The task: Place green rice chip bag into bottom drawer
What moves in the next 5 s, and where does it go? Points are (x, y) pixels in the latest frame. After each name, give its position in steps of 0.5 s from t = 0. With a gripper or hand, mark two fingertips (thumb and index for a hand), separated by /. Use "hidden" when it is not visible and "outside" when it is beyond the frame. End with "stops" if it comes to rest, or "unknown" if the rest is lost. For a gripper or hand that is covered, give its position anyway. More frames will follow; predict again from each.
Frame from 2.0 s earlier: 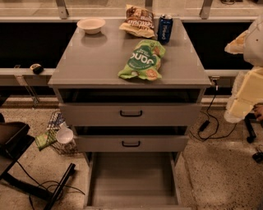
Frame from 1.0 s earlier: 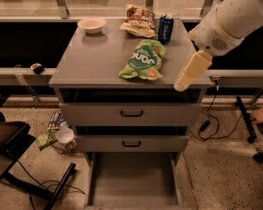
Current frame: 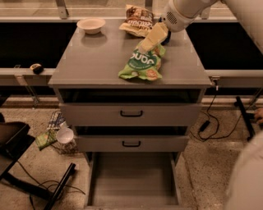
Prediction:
green rice chip bag: (143, 61) (143, 61) (143, 61) (143, 61) (143, 62) (142, 63) (142, 63) (146, 64) (159, 68) (189, 98) (199, 107)
robot gripper with yellow fingers: (142, 50)/(162, 20) (136, 48)/(158, 24) (134, 48)/(157, 26) (130, 54)/(154, 33) (124, 66)/(150, 46) (126, 70)/(144, 56) (127, 70)/(140, 60) (138, 68)/(146, 60) (169, 62)/(172, 58) (198, 90)/(199, 84) (207, 99)/(208, 92)
human hand: (256, 113)/(256, 121) outside outside outside outside outside outside outside (252, 124)/(250, 131) (257, 118)/(256, 124) (259, 123)/(259, 130)

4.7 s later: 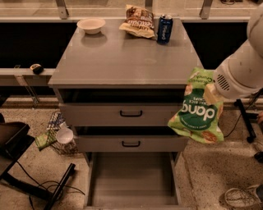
green rice chip bag: (199, 107) (199, 107) (193, 117) (161, 153) (141, 181) (133, 182) (131, 180) (134, 178) (138, 177) (142, 175) (143, 175)
robot gripper with yellow fingers: (208, 100)/(208, 92) (207, 99)/(207, 91) (200, 110)/(201, 103) (168, 146)/(169, 140) (147, 176)/(148, 169) (138, 178)/(139, 172) (135, 175)/(136, 170) (138, 175)/(139, 170) (141, 175)/(142, 170) (146, 172)/(147, 168) (147, 172)/(148, 168)
human hand: (259, 115)/(258, 122) (259, 128)/(259, 134) outside outside outside outside outside outside outside outside outside

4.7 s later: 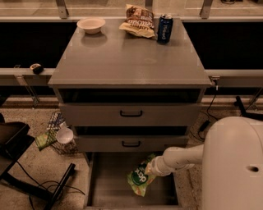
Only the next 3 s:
green rice chip bag: (143, 175) (144, 175) (146, 179) (148, 183) stops
robot gripper with yellow fingers: (147, 172)/(148, 168) (147, 172)/(149, 167) (144, 172)/(150, 166) (139, 171)/(150, 163) (133, 169)/(150, 159) (141, 172)/(158, 160) (148, 176)/(166, 160)

